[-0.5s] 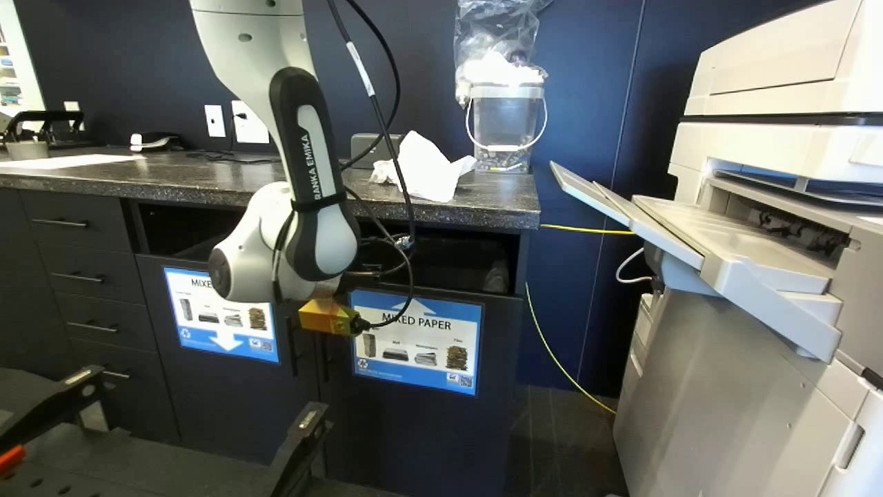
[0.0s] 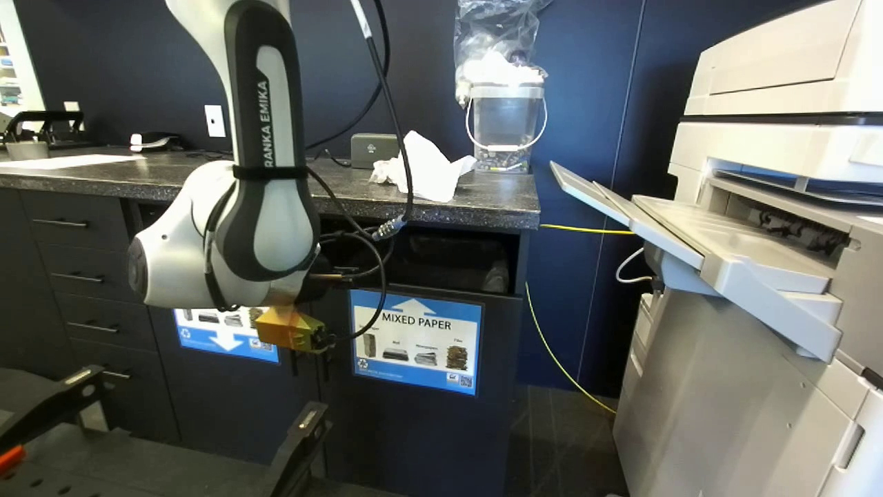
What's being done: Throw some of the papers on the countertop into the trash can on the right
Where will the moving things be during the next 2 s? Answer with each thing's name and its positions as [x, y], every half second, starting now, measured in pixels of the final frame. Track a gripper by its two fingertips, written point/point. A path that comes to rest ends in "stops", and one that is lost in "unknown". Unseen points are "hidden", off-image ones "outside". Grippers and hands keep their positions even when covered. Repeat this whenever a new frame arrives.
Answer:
gripper: [387, 280]/[353, 279] [383, 255]/[343, 253] [357, 208]/[309, 203] [380, 242]/[320, 233] [385, 253]/[325, 243]

